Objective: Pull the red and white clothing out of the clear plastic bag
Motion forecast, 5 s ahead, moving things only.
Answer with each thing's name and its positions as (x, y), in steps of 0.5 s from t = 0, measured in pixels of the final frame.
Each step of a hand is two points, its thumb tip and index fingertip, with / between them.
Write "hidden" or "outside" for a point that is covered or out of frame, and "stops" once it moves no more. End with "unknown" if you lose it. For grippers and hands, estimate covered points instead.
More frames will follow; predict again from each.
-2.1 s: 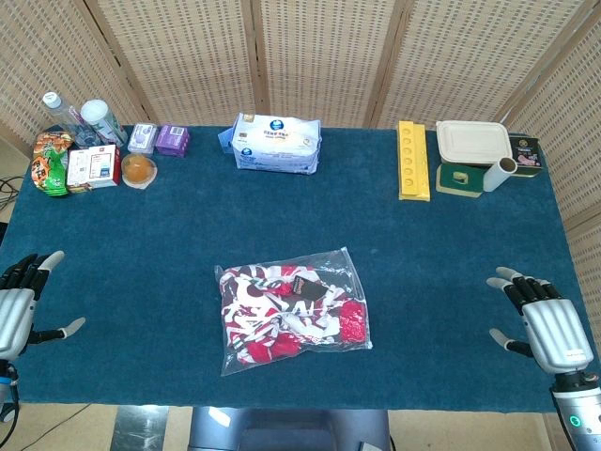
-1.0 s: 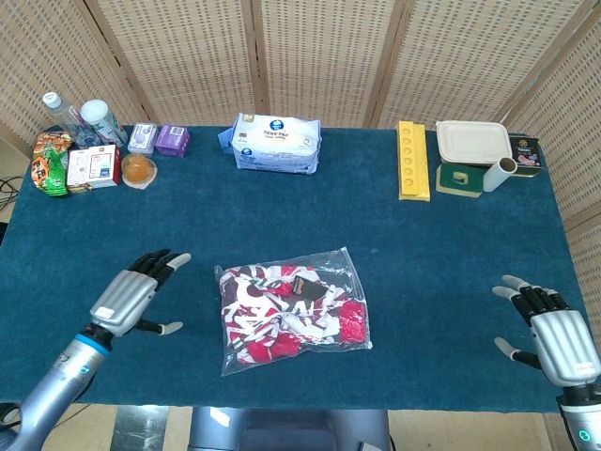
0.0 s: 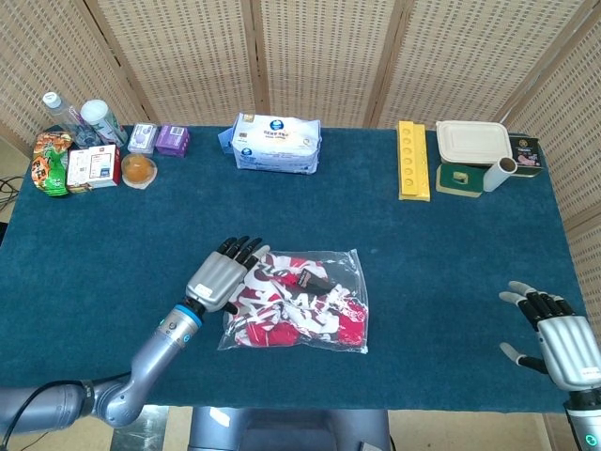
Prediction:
clear plastic bag: (298, 301) (300, 283) (302, 283) (302, 283) (302, 283) (301, 283) (300, 283) (294, 283) (296, 274) (304, 268) (316, 277)
red and white clothing: (295, 303) (297, 282) (298, 282) (298, 282) (298, 282) (298, 282) (298, 283) (294, 283) (300, 275) (308, 269) (320, 279)
left robot hand: (246, 308)/(269, 247) (254, 263)/(280, 202) (250, 271)/(274, 202) (283, 303)/(329, 255) (294, 315)/(346, 277) (301, 319)/(352, 283) (303, 321)/(346, 287) (311, 308)/(338, 282) (311, 288)/(333, 259) (304, 274)/(324, 241) (314, 284)/(335, 253)
right robot hand: (501, 345)/(500, 295) (501, 343)/(500, 293) (499, 342)/(497, 292) (506, 343)/(506, 292) (516, 342)/(518, 291) (516, 342)/(519, 292) (518, 343)/(521, 292) (518, 342)/(522, 291) (505, 337)/(506, 287) (481, 322)/(478, 274) (450, 309)/(446, 265)

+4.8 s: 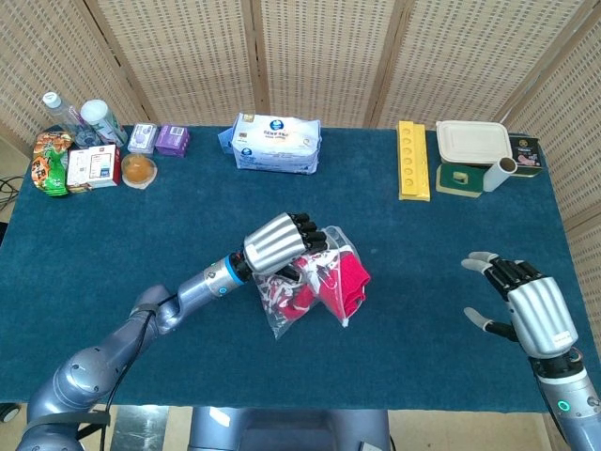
clear plastic bag: (309, 273) (327, 283) (338, 289) (340, 291) (343, 292) (344, 292) (344, 292) (341, 291) (339, 290) (347, 292) (349, 292)
red and white clothing: (313, 275) (330, 285) (342, 291) (344, 292) (346, 293) (347, 293) (347, 293) (344, 292) (342, 291) (349, 294) (351, 294)
left robot hand: (306, 280)/(327, 249) (325, 289)/(349, 258) (338, 295)/(363, 264) (341, 297)/(366, 267) (344, 300)/(369, 270) (346, 301)/(370, 271) (346, 301)/(370, 271) (343, 298)/(367, 268) (340, 296)/(365, 262) (319, 290)/(357, 250) (279, 274)/(309, 237)
right robot hand: (465, 310)/(462, 263) (429, 308)/(421, 269) (406, 305)/(395, 272) (402, 307)/(389, 276) (398, 302)/(383, 276) (396, 296)/(383, 277) (395, 292)/(385, 278) (394, 288)/(387, 277) (401, 290)/(393, 283) (407, 289)/(400, 279) (414, 290)/(406, 281)

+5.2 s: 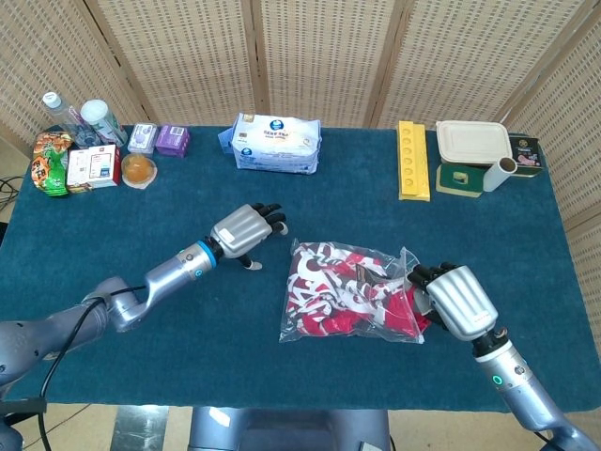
clear plastic bag: (349, 292) (350, 292) (351, 292) (352, 291) (346, 287) (320, 286) (289, 288) (267, 283) (240, 280) (199, 277) (170, 277)
red and white clothing: (351, 293) (352, 293) (354, 293) (354, 292) (348, 290) (328, 288) (320, 289) (323, 287) (331, 287) (345, 287) (360, 291)
left robot hand: (261, 267)/(285, 232) (285, 261)/(303, 232) (297, 255)/(307, 239) (299, 254)/(308, 241) (288, 254)/(295, 242) (251, 255)/(257, 242) (220, 256)/(223, 244) (198, 252)/(199, 241) (171, 249)/(170, 239) (128, 247)/(127, 237) (100, 244)/(98, 234)
right robot hand: (416, 291)/(408, 283) (418, 291)/(411, 282) (420, 290)/(414, 281) (422, 291)/(415, 282) (421, 293)/(414, 286) (414, 299)/(407, 291) (414, 299)/(406, 293) (422, 295)/(413, 288) (439, 285)/(429, 277) (464, 272)/(454, 265) (494, 264)/(484, 257)

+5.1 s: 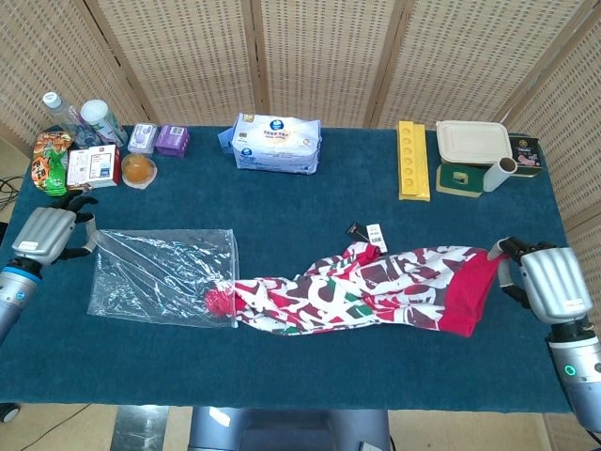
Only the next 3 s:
clear plastic bag: (164, 277) (169, 285) (167, 288) (151, 282) (137, 281) (139, 286) (139, 286)
red and white clothing: (363, 292) (360, 297) (356, 303) stops
left robot hand: (95, 243)/(93, 233) (109, 243)/(108, 214) (106, 247)/(94, 184) (86, 235)/(54, 180) (55, 238)/(17, 187) (45, 267)/(8, 217) (44, 293)/(3, 236)
right robot hand: (501, 262)/(490, 256) (492, 271)/(482, 255) (488, 291)/(482, 235) (493, 299)/(487, 240) (484, 303)/(476, 245) (477, 309)/(469, 251) (478, 312)/(471, 254)

